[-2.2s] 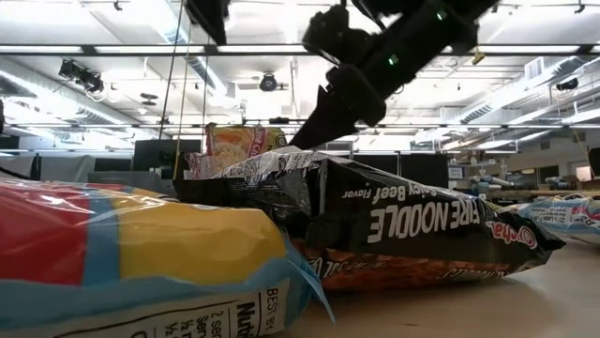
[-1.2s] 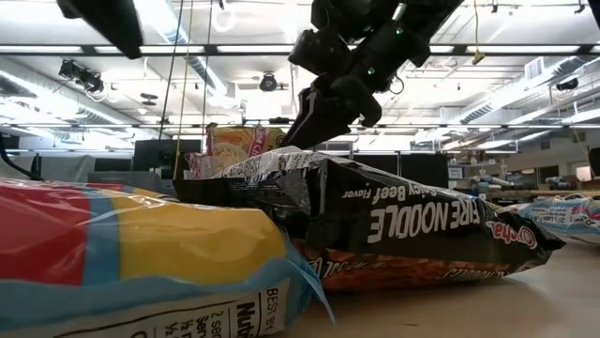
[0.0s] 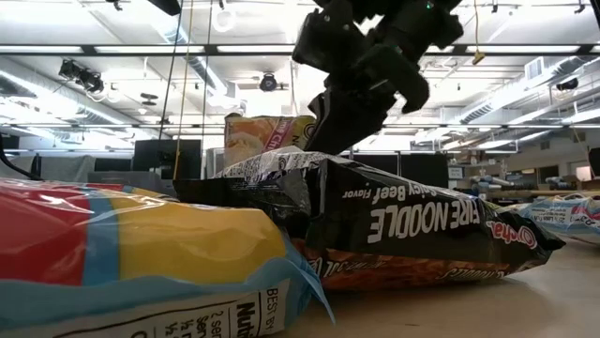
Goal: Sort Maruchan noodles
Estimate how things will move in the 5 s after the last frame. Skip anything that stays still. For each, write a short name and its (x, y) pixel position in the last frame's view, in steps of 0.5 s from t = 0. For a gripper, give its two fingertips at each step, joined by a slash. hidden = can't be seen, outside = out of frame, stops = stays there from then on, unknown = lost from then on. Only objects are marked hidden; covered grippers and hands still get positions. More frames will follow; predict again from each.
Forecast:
yellow and pink Maruchan lime chili packet: (270, 158) (277, 158) (285, 157) (291, 157) stops
clear plastic bin: (268, 190) (277, 190) (285, 191) stops
yellow, red and blue Maruchan packet: (127, 263) (127, 263) (127, 263) (127, 263) (130, 263) (137, 264) (101, 193) (86, 100) (161, 108) (165, 139) (168, 169)
robot's left gripper: (184, 12)/outside (192, 10)/outside (179, 0)/outside (107, 149)/(96, 129) (137, 191)/(126, 174) (92, 251)/(70, 230) (66, 147)/(65, 146) (115, 56)/(115, 56) (161, 88)/(160, 88) (169, 124)/(169, 124) (172, 161)/(171, 161)
robot's right gripper: (305, 165)/(304, 165) (319, 164)/(318, 165) (330, 105)/(328, 108) outside outside outside outside outside (515, 59)/(501, 60) (506, 108)/(499, 104) (525, 130)/(519, 126)

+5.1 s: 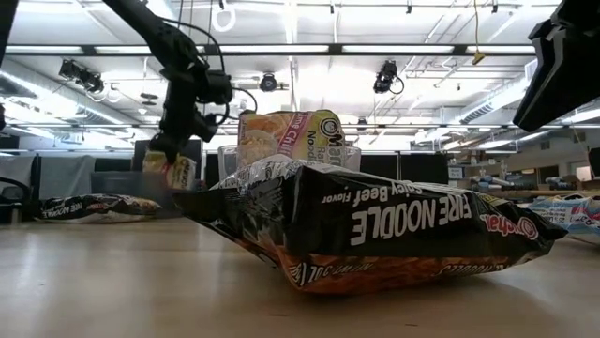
yellow, red and blue Maruchan packet: hidden hidden hidden hidden hidden hidden hidden hidden (126, 98) (150, 111) (158, 141)
robot's left gripper: (171, 164)/(171, 164) (171, 166)/(170, 168) (170, 156)/(168, 159) (177, 107)/(178, 105) (13, 18)/outside outside outside outside (153, 49)/(153, 49) (175, 90)/(176, 89) (173, 124)/(174, 124)
robot's right gripper: (525, 130)/(519, 126) (522, 130)/(517, 125) (523, 124)/(518, 120) (505, 118)/(501, 114) (462, 91)/(458, 92) (488, 67)/(483, 71) (495, 67)/(489, 72) (537, 72)/(524, 79) (512, 49)/(504, 56) (511, 45)/(503, 53) (520, 25)/(511, 37)

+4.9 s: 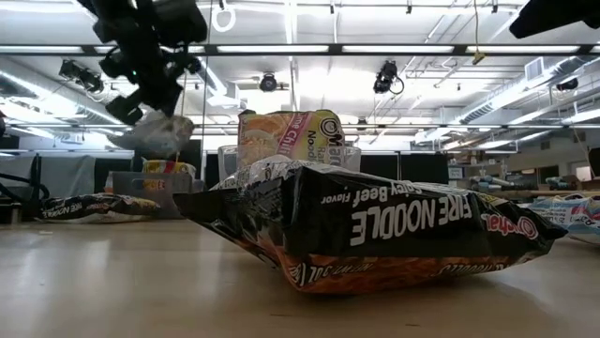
yellow, red and blue Maruchan packet: (156, 136) (165, 161) (169, 180) (166, 187) (166, 188) stops
robot's left gripper: (172, 117)/(172, 117) (169, 151)/(169, 151) (173, 157)/(175, 155) (175, 149)/(183, 145) (170, 171)/(176, 169) (163, 209)/(163, 209) (160, 207)/(161, 207) (158, 207)/(165, 207) (167, 178)/(183, 177) (193, 129)/(206, 125) (195, 69)/(203, 61)
robot's right gripper: (522, 26)/(512, 38) (534, 9)/(524, 25) (535, 8)/(524, 24) (552, 15)/(538, 32) (505, 24)/(495, 37) (483, 34)/(475, 45) (485, 34)/(476, 45) (495, 61)/(488, 68) (511, 131)/(506, 125) (505, 193)/(506, 186) (520, 219)/(527, 209)

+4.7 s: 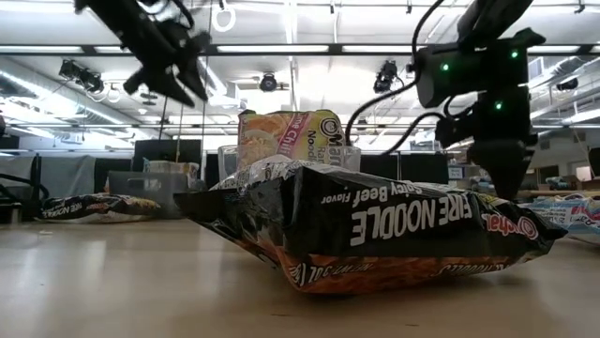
blue-edged Maruchan packet: (553, 215) (553, 215) (553, 215) (553, 215) (553, 215) (520, 219) (497, 189) (470, 131) (439, 103) (409, 75) (307, 73)
robot's left gripper: (197, 103)/(209, 96) (196, 54)/(201, 43) (189, 49)/(190, 37) (230, 58)/(234, 45) (238, 50)/(239, 42) (237, 52)/(238, 45) (244, 33)/(247, 21) outside (406, 8)/outside (408, 32)/(413, 21) outside
robot's right gripper: (508, 206)/(512, 199) (523, 218)/(530, 210) (504, 184)/(504, 184) (435, 116)/(435, 117) (473, 176)/(471, 170) (482, 225)/(483, 205) (486, 179)/(487, 178) (465, 56)/(465, 56) (430, 4)/(429, 5) (408, 17)/(406, 19) outside

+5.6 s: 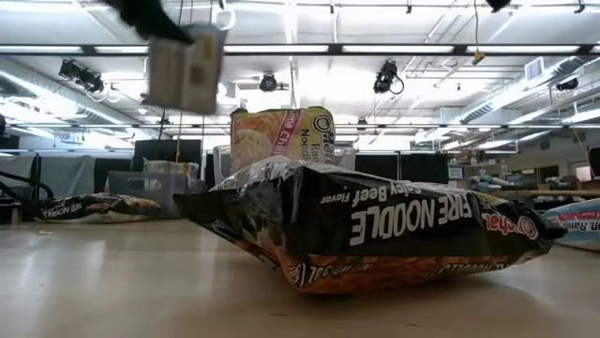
blue-edged Maruchan packet: (185, 69) (176, 117) (168, 158) (164, 173) (161, 180) stops
blue-edged Maruchan packet: (591, 225) (591, 225) (591, 225) (591, 225) (591, 225) (591, 225) (591, 225) (586, 221) (576, 209) (564, 199) (553, 189)
robot's left gripper: (193, 44)/(193, 43) (168, 119)/(169, 119) (178, 134)/(179, 134) (172, 155)/(173, 154) (164, 163)/(170, 163) (155, 148)/(162, 154) (188, 103)/(196, 105) outside outside outside outside
robot's right gripper: outside outside/(441, 9) outside/(443, 6) outside/(455, 3) outside/(454, 3) outside/(455, 4) (455, 38)/(442, 52) outside outside outside outside

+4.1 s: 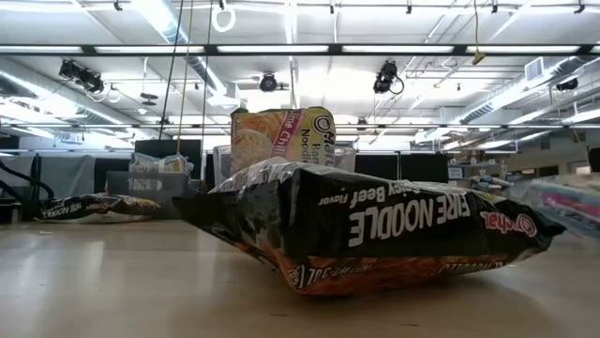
blue-edged Maruchan packet: (574, 207) (562, 197) (550, 187) (519, 112) (451, 58) (396, 35) (362, 2) (200, 30) (145, 79) (145, 112) (146, 137)
robot's left gripper: outside outside outside outside outside outside outside outside (144, 53)/(144, 53) (169, 84)/(169, 83) (167, 109)/(166, 108)
robot's right gripper: outside outside outside (544, 33)/(544, 33) outside outside outside outside outside outside outside

